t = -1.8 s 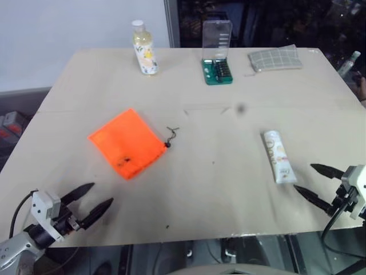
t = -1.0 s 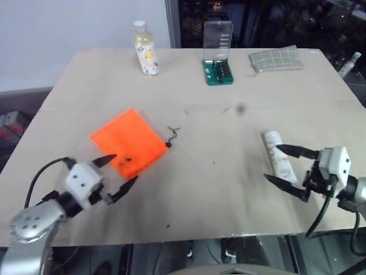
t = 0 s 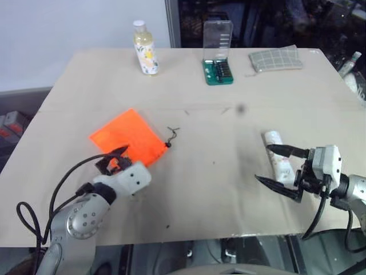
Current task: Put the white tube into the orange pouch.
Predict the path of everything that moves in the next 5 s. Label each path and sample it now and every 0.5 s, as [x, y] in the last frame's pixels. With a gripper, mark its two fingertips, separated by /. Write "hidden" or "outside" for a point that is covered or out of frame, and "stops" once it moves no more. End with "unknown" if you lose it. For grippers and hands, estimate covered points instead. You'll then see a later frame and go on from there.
orange drawstring pouch: [128, 143] [128, 143] [130, 143] [132, 140] [144, 128] [143, 129] [141, 129] [153, 130] [166, 131] [173, 130] [188, 128]
white tube: [279, 158] [279, 158] [279, 158] [279, 158] [280, 156] [276, 152] [206, 146] [199, 145] [191, 144] [184, 140] [195, 134]
left gripper: [129, 146]/[143, 169] [128, 144]/[144, 166] [139, 142]/[149, 156] [149, 131]/[152, 135] [160, 115]/[161, 118] [159, 115]/[160, 118] [154, 116]/[156, 119] [172, 125]/[173, 128] [190, 134]/[191, 137] [202, 140]/[202, 143] [197, 133]/[197, 136]
right gripper: [266, 147]/[254, 176] [264, 148]/[254, 180] [266, 149]/[255, 180] [271, 148]/[257, 176] [284, 156]/[271, 162] [280, 155]/[273, 158] [216, 147]/[210, 154] [207, 145]/[203, 151] [197, 143]/[195, 148] [188, 139]/[186, 144] [207, 130]/[196, 142]

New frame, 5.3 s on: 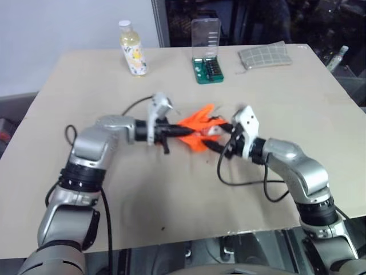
orange drawstring pouch: [196, 127] [194, 125] [193, 124] [191, 125] [194, 121] [205, 110] [217, 100] [229, 109] [228, 123] [229, 126] [227, 130]
white tube: [201, 130] [191, 136] [189, 136] [187, 136] [185, 137] hidden hidden hidden [231, 127] [231, 127] hidden
left gripper: [193, 129]/[194, 131] [188, 115]/[189, 119] [185, 113]/[185, 117] [181, 114]/[182, 118] [185, 107]/[186, 110] [201, 87]/[203, 91] [217, 67]/[220, 72] [230, 55]/[240, 65] [255, 59]/[263, 70] [252, 97]/[256, 101] [236, 132]/[240, 136]
right gripper: [218, 124]/[202, 141] [208, 132]/[194, 150] [212, 137]/[198, 155] [207, 136]/[200, 145] [213, 116]/[211, 119] [236, 65]/[235, 67] [260, 13]/[258, 15] [261, 5]/[259, 6] [257, 12]/[255, 16] [277, 12]/[272, 16] [308, 42]/[298, 47]

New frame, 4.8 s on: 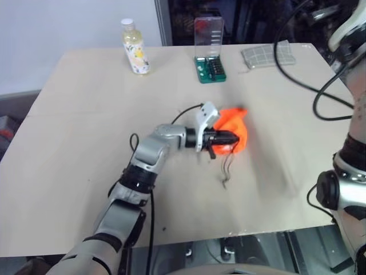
orange drawstring pouch: [229, 130] [225, 129] [227, 132] [229, 133] [229, 123] [242, 127] [245, 150] [248, 162] [249, 164] stops
left gripper: [237, 136]/[239, 139] [235, 124]/[241, 130] [224, 126]/[233, 142] [217, 125]/[227, 142] [213, 118]/[224, 132] [231, 111]/[237, 129] [249, 120]/[245, 146] [259, 136]/[249, 155] [260, 138]/[248, 160] [263, 149]/[254, 171] [263, 154]/[258, 168]
right gripper: [305, 9]/[296, 14] [312, 92]/[300, 96] [263, 142]/[246, 150] [243, 156]/[237, 161] [244, 120]/[242, 123] [252, 100]/[250, 103] [255, 139]/[254, 142] [259, 158]/[258, 161] stops

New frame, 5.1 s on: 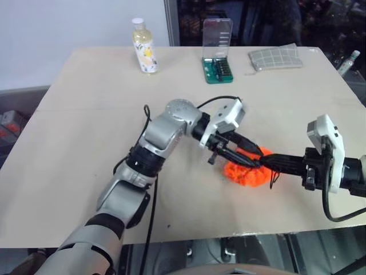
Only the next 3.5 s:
orange drawstring pouch: [249, 165] [249, 165] [254, 165] [253, 160] [257, 158] [272, 153] [266, 173] [239, 160]
left gripper: [263, 155]/[259, 166] [264, 161]/[260, 167] [268, 157]/[266, 163] [265, 146]/[264, 151] [258, 151]/[257, 156] [252, 144]/[253, 158] [203, 134]/[210, 155] [176, 132]/[187, 153]
right gripper: [261, 158]/[260, 162] [262, 160]/[262, 163] [266, 156]/[266, 159] [269, 154]/[269, 157] [280, 141]/[279, 144] [292, 136]/[291, 139] [311, 169]/[296, 183] [266, 156]/[252, 172]

